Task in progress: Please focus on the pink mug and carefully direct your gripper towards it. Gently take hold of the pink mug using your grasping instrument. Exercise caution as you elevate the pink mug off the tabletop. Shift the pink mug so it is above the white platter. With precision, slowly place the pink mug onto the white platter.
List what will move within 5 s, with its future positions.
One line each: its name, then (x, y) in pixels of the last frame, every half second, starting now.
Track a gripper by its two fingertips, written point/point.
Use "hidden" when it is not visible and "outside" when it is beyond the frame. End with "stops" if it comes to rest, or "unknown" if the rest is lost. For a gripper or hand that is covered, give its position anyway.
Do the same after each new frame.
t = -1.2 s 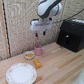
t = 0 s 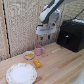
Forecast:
pink mug: (39, 50) (39, 50) (39, 50) (39, 50) (39, 50) (40, 50) (39, 42) (38, 35) (32, 39) (26, 44) (21, 50)
gripper: (49, 39)/(42, 40) (48, 41)/(42, 42) (47, 44)/(41, 46) (46, 48)/(40, 49) (45, 50)/(41, 51) (43, 50)/(42, 50) (43, 43)/(43, 43) (41, 35)/(41, 35) (37, 32)/(37, 32) (31, 36)/(30, 36) (25, 48)/(25, 48)

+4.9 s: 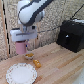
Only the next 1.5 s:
pink mug: (22, 47) (20, 61) (20, 69) (20, 71)
gripper: (26, 45)/(26, 45) (24, 59)/(23, 59) (24, 67)/(24, 67) (25, 68)/(24, 68)

